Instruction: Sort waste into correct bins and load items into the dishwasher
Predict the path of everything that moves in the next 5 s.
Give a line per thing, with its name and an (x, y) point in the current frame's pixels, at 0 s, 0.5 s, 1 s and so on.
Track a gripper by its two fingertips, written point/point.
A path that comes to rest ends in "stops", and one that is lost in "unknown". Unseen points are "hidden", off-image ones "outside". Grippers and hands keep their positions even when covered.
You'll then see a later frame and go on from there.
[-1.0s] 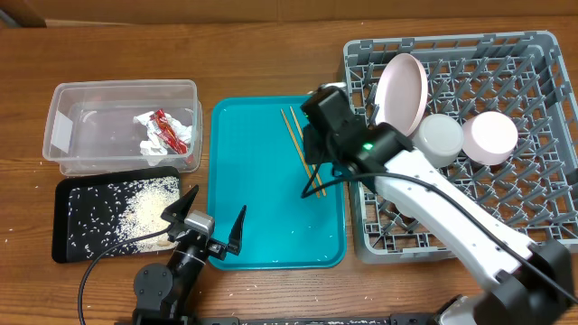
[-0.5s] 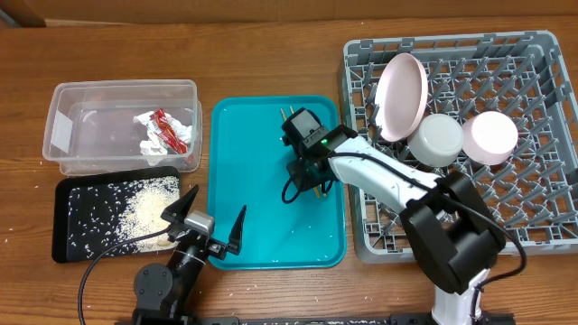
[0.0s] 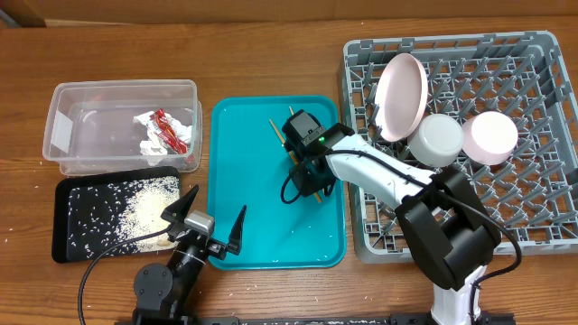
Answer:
wooden chopstick: (295, 161) (335, 103) (368, 125) stops
wooden chopstick: (308, 151) (308, 151) (308, 151) (308, 151) (330, 142) (357, 130) (368, 125) stops
robot's right gripper: (311, 183)/(312, 183) (369, 106)/(369, 106) (340, 139)/(357, 133) (311, 172)/(324, 166) (320, 144)/(321, 144) (365, 131)/(370, 130) (346, 122)/(390, 111) (404, 166)/(465, 151) (424, 157)/(479, 152) (412, 185)/(460, 179) (409, 186)/(455, 180)

